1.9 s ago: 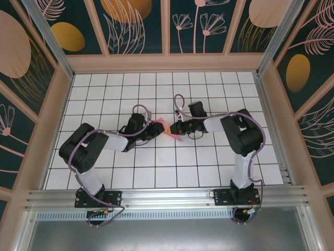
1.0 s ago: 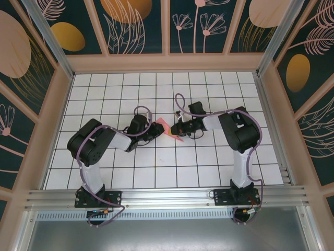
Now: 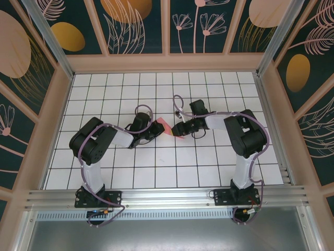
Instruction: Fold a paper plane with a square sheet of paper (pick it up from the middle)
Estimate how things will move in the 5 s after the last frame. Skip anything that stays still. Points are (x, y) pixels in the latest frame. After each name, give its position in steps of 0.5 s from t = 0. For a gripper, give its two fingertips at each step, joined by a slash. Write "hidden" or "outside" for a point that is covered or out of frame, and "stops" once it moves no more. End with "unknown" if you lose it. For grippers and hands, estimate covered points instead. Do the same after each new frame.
robot's right gripper: (171, 133)/(173, 133) (172, 135)/(173, 134) (172, 136)/(172, 136) (173, 136)/(173, 136) (173, 135)/(173, 135) (173, 135)/(173, 135) (173, 135)/(173, 135) (173, 135)/(175, 135) (176, 138)/(177, 138) (177, 139)/(179, 139) (178, 141)/(179, 141)

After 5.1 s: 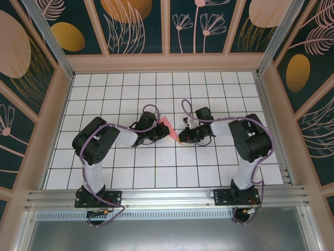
robot's left gripper: (169, 132)/(169, 132) (169, 132)/(169, 132) (169, 132)/(169, 132) (169, 132)/(169, 132) (169, 132)/(169, 132) (169, 132)/(169, 132) (169, 132)/(169, 132) (168, 130)/(169, 129) (167, 127)/(168, 126) (164, 127)/(165, 126) (159, 124)/(160, 124)
robot's right gripper: (178, 140)/(179, 141) (179, 142)/(180, 142) (178, 136)/(180, 136) (174, 140)/(175, 140) (176, 143)/(177, 143) (182, 146)/(183, 147) (176, 137)/(176, 137) stops

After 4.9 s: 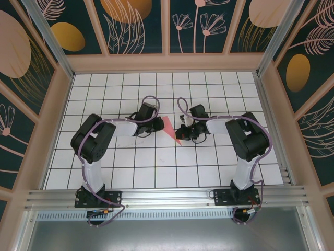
robot's left gripper: (161, 125)/(162, 125) (154, 121)/(156, 120) (156, 116)/(157, 116) (170, 132)/(171, 131) (168, 131)/(169, 130) (153, 120)/(154, 120) (162, 118)/(163, 117) (164, 126)/(164, 126) stops
robot's right gripper: (176, 138)/(176, 138) (176, 138)/(176, 138) (176, 138)/(176, 138) (176, 138)/(176, 138) (176, 138)/(176, 138) (176, 138)/(176, 138) (176, 138)/(176, 138) (177, 137)/(177, 137) (168, 130)/(169, 130) (169, 133)/(169, 133) (174, 140)/(175, 140)

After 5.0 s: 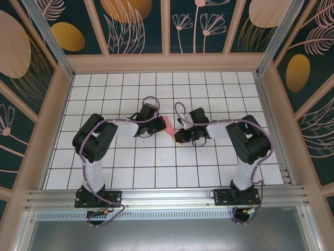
pink folded paper: (168, 128) (168, 128) (168, 128) (167, 129) (166, 131) (165, 133) (170, 127) (175, 122) (173, 128) (172, 135) (168, 137)
robot's left gripper: (164, 126)/(164, 126) (164, 123)/(166, 123) (159, 116)/(168, 114) (163, 121)/(172, 119) (161, 125)/(169, 123) (159, 128)/(165, 127) (162, 125)/(162, 125) (170, 120)/(172, 119) (166, 128)/(170, 127) (173, 125)/(178, 125) (169, 129)/(174, 130)
robot's right gripper: (175, 140)/(175, 140) (180, 140)/(182, 140) (184, 123)/(191, 124) (189, 123)/(196, 124) (189, 123)/(196, 125) (189, 124)/(196, 126) (189, 124)/(196, 126) (192, 119)/(199, 121) (188, 124)/(195, 127) (191, 124)/(197, 127) (194, 124)/(200, 128)

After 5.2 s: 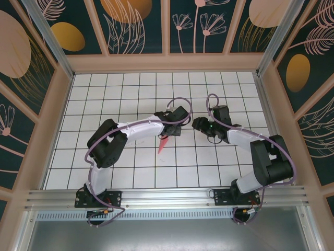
pink folded paper: (166, 137) (166, 137) (166, 137) (167, 137) (170, 134) (177, 130) (181, 132) (180, 134) stops
robot's left gripper: (168, 128)/(174, 129) (164, 127)/(171, 128) (164, 127)/(171, 128) (163, 128)/(168, 129) (164, 126)/(165, 127) (172, 121)/(172, 121) (175, 128)/(175, 127) (174, 130)/(174, 130) (173, 133)/(173, 133) stops
robot's right gripper: (194, 124)/(200, 128) (194, 125)/(200, 128) (194, 125)/(200, 128) (194, 125)/(200, 129) (194, 125)/(201, 129) (196, 120)/(203, 124) (184, 131)/(188, 132) (182, 132)/(186, 133) (180, 134)/(187, 136) (178, 139)/(185, 142) (176, 144)/(183, 145)

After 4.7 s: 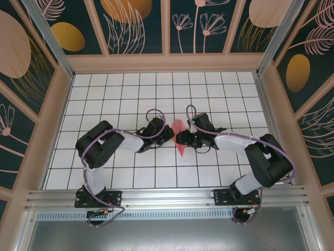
pink folded paper: (180, 135) (180, 136) (181, 130) (183, 121) (185, 115) (186, 109) (186, 106) stops
robot's left gripper: (172, 133)/(173, 133) (174, 132)/(174, 132) (174, 132)/(174, 132) (156, 122)/(165, 117) (138, 126)/(152, 119) (137, 127)/(151, 120) (134, 126)/(150, 119) (110, 107)/(128, 99) (83, 116)/(100, 107) (87, 116)/(106, 112) (87, 116)/(106, 112)
robot's right gripper: (177, 141)/(184, 142) (177, 143)/(183, 144) (180, 142)/(183, 143) (184, 126)/(185, 126) (188, 112)/(189, 112) (188, 112)/(190, 112) (186, 112)/(191, 112) (196, 83)/(209, 86) (233, 105)/(250, 112) (228, 108)/(245, 113) (226, 112)/(243, 114)

